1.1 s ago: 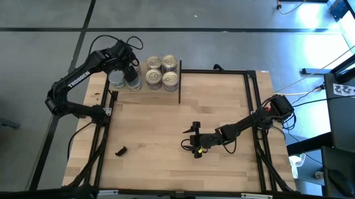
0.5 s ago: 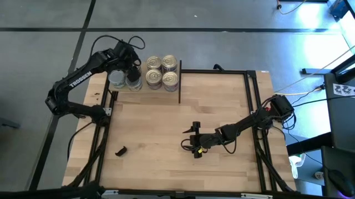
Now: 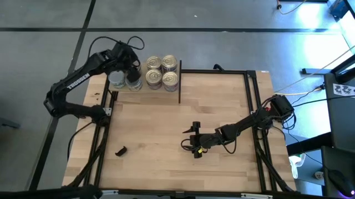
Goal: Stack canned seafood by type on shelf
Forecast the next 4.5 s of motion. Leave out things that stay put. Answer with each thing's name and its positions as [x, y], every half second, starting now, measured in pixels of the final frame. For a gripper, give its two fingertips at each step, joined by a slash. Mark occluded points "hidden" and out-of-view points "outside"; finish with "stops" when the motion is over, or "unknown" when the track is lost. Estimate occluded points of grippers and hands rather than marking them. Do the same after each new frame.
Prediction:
robot's left gripper: [131, 60]/[136, 68] [140, 74]/[142, 81] [144, 106]/[144, 108] [143, 112]/[143, 113] [140, 111]/[140, 111] [140, 113]/[140, 114] [140, 116]/[140, 117] stops
robot's right gripper: [183, 146]/[182, 133] [183, 146]/[182, 133] [186, 138]/[186, 129] [205, 129]/[205, 129] [216, 118]/[216, 118] [221, 112]/[221, 112] stops

